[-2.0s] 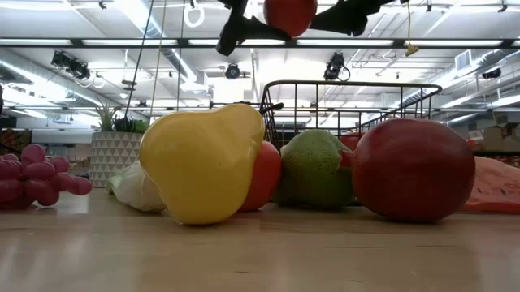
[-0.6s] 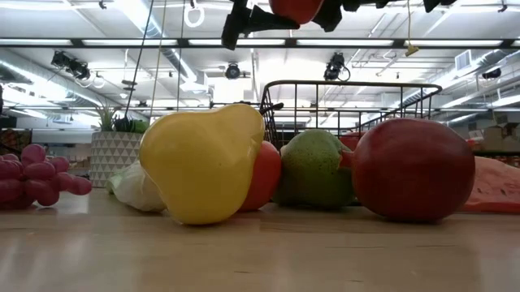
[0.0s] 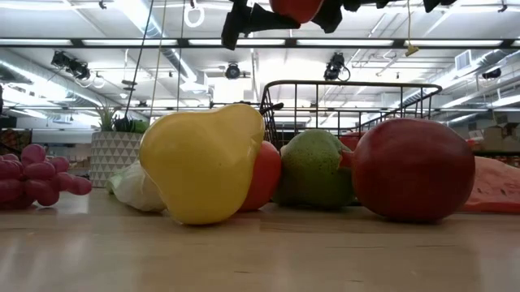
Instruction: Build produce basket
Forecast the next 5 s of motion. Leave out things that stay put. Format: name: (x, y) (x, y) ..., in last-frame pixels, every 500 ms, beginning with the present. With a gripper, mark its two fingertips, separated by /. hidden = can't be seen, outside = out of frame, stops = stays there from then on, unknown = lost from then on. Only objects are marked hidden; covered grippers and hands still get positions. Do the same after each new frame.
red apple: (296, 0) (295, 0) (295, 0) (311, 0) (331, 1) (351, 2) (362, 9) (347, 45) (348, 35) (345, 26) (342, 17)
robot's left gripper: outside/(301, 23) outside/(301, 22) outside/(300, 19) outside/(300, 22) outside/(300, 20) outside/(300, 20) outside/(300, 13) outside/(294, 31) stops
robot's right gripper: outside/(284, 7) outside/(284, 8) outside/(284, 8) outside/(284, 9) outside/(300, 10) outside/(335, 9) outside/(340, 12) (347, 64)/(330, 35) (349, 60)/(330, 21) (355, 52)/(334, 8) (336, 25)/(333, 5)

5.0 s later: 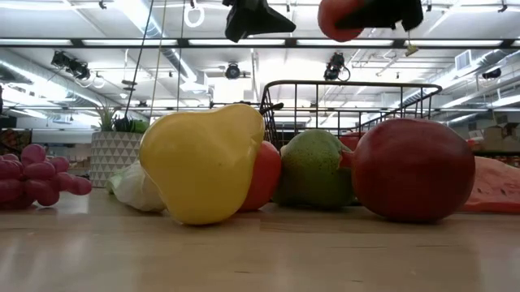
red apple: (342, 17) (341, 19) (336, 27) (342, 52) (349, 77) (342, 96) (328, 111) (314, 126) (308, 131) (307, 134) (304, 145)
robot's left gripper: outside/(295, 27) outside/(299, 22) (287, 13)/(295, 32) (289, 19)/(294, 35) (267, 15)/(271, 24) (257, 6)/(262, 11) (232, 1)/(232, 3) (228, 6)/(227, 8) (228, 6)/(227, 8) (227, 8)/(226, 11) (227, 9)/(225, 12)
robot's right gripper: (336, 25)/(333, 5) (330, 3)/(340, 23) (318, 7)/(335, 54) (341, 12)/(344, 67) (339, 55)/(345, 95) (312, 86)/(319, 112) (293, 103)/(296, 128) (302, 123)/(307, 147) (295, 123)/(299, 145) (293, 116)/(292, 140) (295, 117)/(292, 141)

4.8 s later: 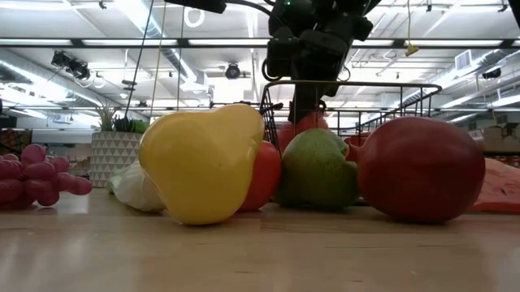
red apple: (304, 138) (304, 155) stops
robot's left gripper: (227, 8)/(225, 11) (227, 9)/(225, 12) (225, 13)/(225, 12) (209, 37)/(210, 28) (184, 69)/(173, 42) (218, 86)/(214, 46) (261, 70)/(278, 22) (275, 66)/(311, 13) (270, 77)/(308, 25) (275, 110)/(309, 72) (269, 141)/(298, 125)
robot's right gripper: (293, 119)/(291, 141) (311, 103)/(307, 127) (340, 27)/(330, 60) outside/(370, 36) (396, 3)/(380, 36) outside/(377, 4) outside/(383, 16) outside/(402, 9) outside stops

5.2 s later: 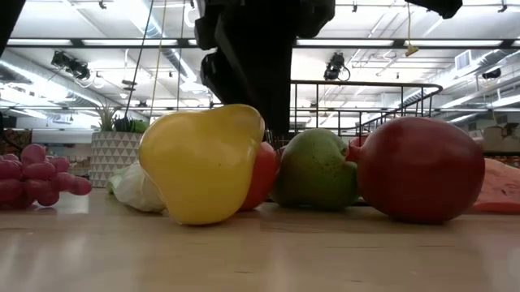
yellow pear: (202, 162) (198, 162) (188, 163) (249, 83) (303, 13) (329, 13) (341, 8) (333, 0) hidden hidden hidden
robot's left gripper: (259, 143)/(279, 133) (265, 141)/(273, 137) (269, 139)/(269, 138) (309, 60)/(310, 59) outside outside outside outside outside outside outside
robot's right gripper: outside outside outside outside outside/(401, 5) outside/(402, 20) (416, 20)/(410, 50) (399, 8)/(389, 43) outside/(387, 27) outside/(387, 8) outside

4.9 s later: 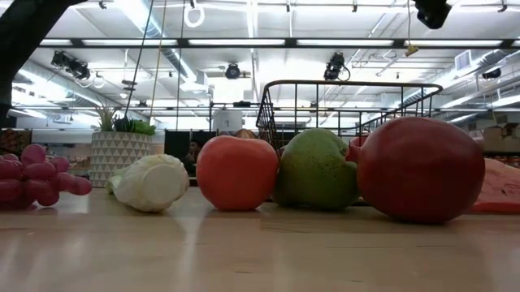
robot's left gripper: outside outside outside (327, 52)/(328, 50) (327, 77)/(328, 77) (294, 73)/(295, 74) (267, 47)/(268, 49) (253, 45)/(253, 47) (201, 44)/(202, 46) (238, 35)/(239, 34) (274, 19)/(275, 17)
robot's right gripper: outside outside outside outside/(390, 9) outside/(402, 11) outside outside outside outside outside outside

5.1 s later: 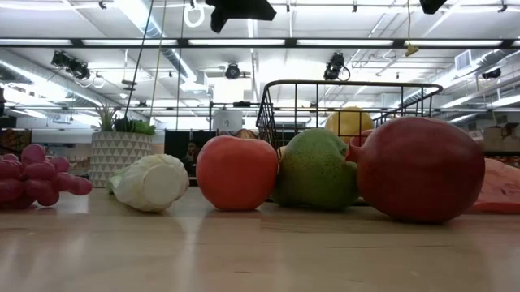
robot's left gripper: (274, 18)/(275, 16) (278, 8)/(279, 5) (278, 9)/(279, 6) (279, 10)/(280, 8) (283, 3)/(284, 0) (282, 5)/(283, 2) (271, 29)/(271, 27) (209, 26)/(206, 23) (204, 76)/(193, 63) (204, 104)/(200, 73) (227, 139)/(241, 120)

